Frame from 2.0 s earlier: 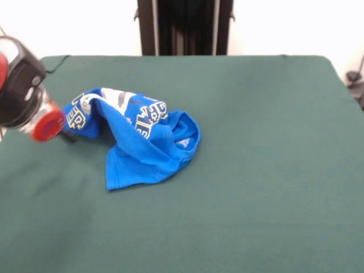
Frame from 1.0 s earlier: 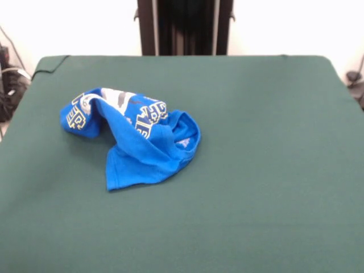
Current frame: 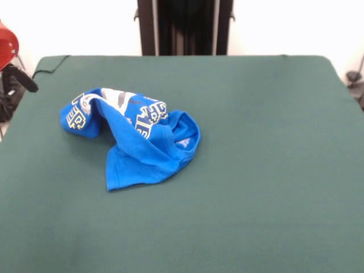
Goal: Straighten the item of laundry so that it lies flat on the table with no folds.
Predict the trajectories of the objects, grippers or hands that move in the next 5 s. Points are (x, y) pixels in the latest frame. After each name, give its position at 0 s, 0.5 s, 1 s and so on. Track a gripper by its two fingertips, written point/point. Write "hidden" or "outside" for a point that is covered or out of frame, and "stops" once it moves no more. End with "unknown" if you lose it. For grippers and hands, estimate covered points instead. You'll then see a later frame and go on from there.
gripper: (32, 89)/(15, 74) (53, 101)/(37, 88) (70, 138)/(54, 126) (91, 167)/(76, 155) (132, 155)/(118, 145) (145, 136)/(131, 127) (144, 150)/(131, 140) (132, 170)/(120, 159) (84, 157)/(74, 146) (34, 143)/(27, 131) (35, 141)/(27, 130)

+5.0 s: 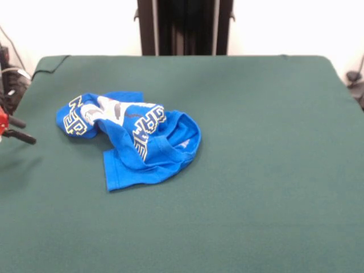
blue printed T-shirt: (133, 136) (133, 136) (133, 136) (134, 136) (134, 136) (135, 138) (134, 139) (113, 146) (67, 177) (44, 204) (41, 212)
gripper: (34, 141)/(26, 130) (57, 140)/(48, 129) (71, 137)/(61, 127) (80, 137)/(71, 128) (84, 139)/(75, 130) (95, 144)/(87, 137) (90, 142)/(90, 142) (32, 177)/(32, 177) outside outside outside

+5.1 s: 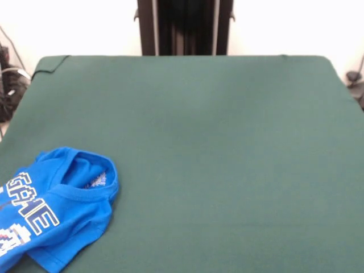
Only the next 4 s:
gripper: outside outside outside outside outside outside (38, 52)/(31, 33) (43, 57)/(38, 39) (37, 77)/(33, 58)

